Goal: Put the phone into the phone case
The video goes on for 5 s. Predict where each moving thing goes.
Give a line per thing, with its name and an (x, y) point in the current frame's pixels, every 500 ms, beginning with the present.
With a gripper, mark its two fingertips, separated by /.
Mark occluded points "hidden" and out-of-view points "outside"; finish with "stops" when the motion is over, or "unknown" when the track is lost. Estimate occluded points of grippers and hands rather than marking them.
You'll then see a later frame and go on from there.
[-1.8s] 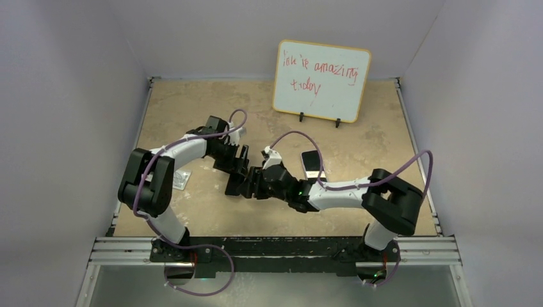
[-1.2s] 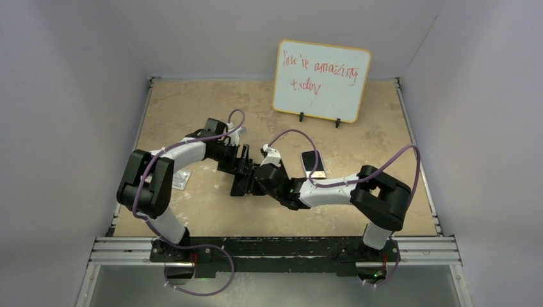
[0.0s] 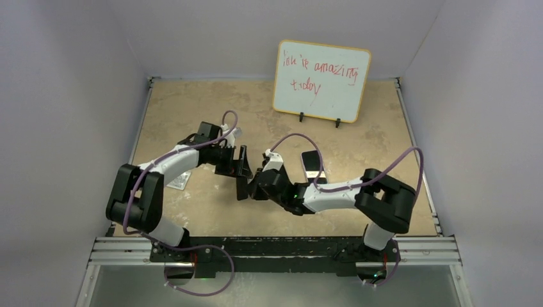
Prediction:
black phone: (242, 182) (256, 178) (282, 167) (280, 173) (277, 173) (274, 172) (273, 172) (274, 173) (274, 174) (272, 176) (271, 177)
robot's left gripper: (237, 175)/(252, 176) (232, 156)/(250, 161) (236, 165)/(251, 171) (244, 173)/(258, 173) (257, 181)/(268, 180) (263, 179)/(269, 179) (261, 179)/(268, 179) (260, 175)/(268, 175) (258, 173)/(265, 172) (260, 177)/(265, 176) (261, 184)/(264, 184)
robot's right gripper: (247, 187)/(247, 187) (261, 184)/(261, 184) (289, 174)/(290, 174) (286, 178)/(286, 178) (281, 176)/(282, 176) (278, 178)/(279, 178) (283, 180)/(288, 180) (283, 175)/(296, 174) (273, 171)/(289, 170) (266, 169)/(281, 170) (264, 169)/(277, 172)

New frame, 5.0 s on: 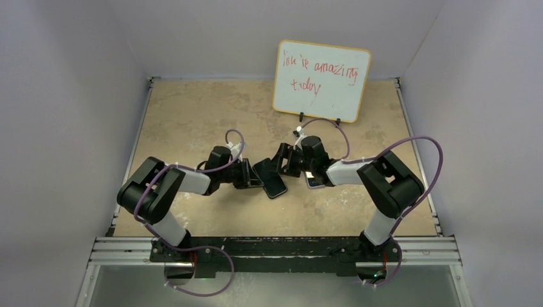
black phone: (271, 177) (268, 178) (265, 179) (266, 178) (269, 177) (269, 176) (268, 175) (267, 174) (266, 185) (266, 190) (266, 196)
black phone case: (271, 178) (268, 179) (265, 180) (266, 179) (269, 178) (269, 176) (268, 175) (267, 174) (266, 185) (266, 190) (266, 196)
robot's left gripper: (261, 184)/(264, 184) (258, 187)/(260, 186) (257, 187)/(260, 186) (254, 187)/(258, 187) (246, 172)/(258, 172) (253, 175)/(258, 175) (262, 177)/(263, 178) (262, 180)/(263, 180) (261, 193)/(260, 195) (260, 196)/(260, 197) (259, 184)/(261, 189)
robot's right gripper: (264, 169)/(277, 172) (261, 167)/(270, 171) (265, 176)/(268, 178) (271, 178)/(271, 178) (275, 178)/(276, 178) (280, 170)/(281, 170) (277, 168)/(277, 168) (276, 174)/(277, 174) (275, 171)/(280, 166) (276, 171)/(276, 171) (274, 176)/(274, 176)

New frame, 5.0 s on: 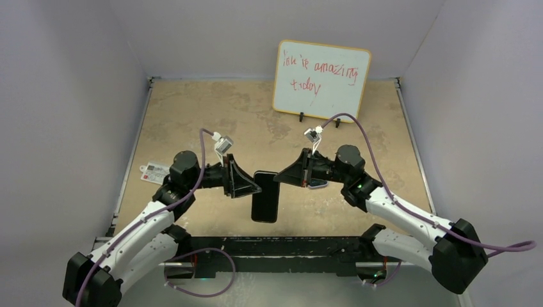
black phone: (266, 197) (266, 198) (268, 197) (267, 192) (267, 183) (269, 173) (268, 170) (266, 172) (264, 173) stops
black phone case: (266, 197) (266, 198) (268, 197) (267, 192) (267, 183) (269, 173) (268, 170) (266, 172) (264, 173) stops
robot's left gripper: (259, 183)/(261, 188) (261, 176)/(262, 177) (260, 174)/(262, 177) (260, 183)/(262, 185) (261, 180)/(262, 181) (264, 166)/(265, 166) (262, 165)/(263, 165) (258, 170)/(259, 170) (259, 169)/(260, 169) (248, 171)/(259, 168) (234, 157)/(251, 159)
robot's right gripper: (274, 177)/(274, 177) (274, 179)/(275, 179) (278, 177)/(278, 177) (277, 172)/(278, 172) (273, 171)/(278, 170) (277, 185)/(281, 185) (278, 185)/(280, 186) (281, 184)/(295, 183) (289, 184)/(306, 182) (296, 176)/(316, 176) (307, 167)/(328, 170)

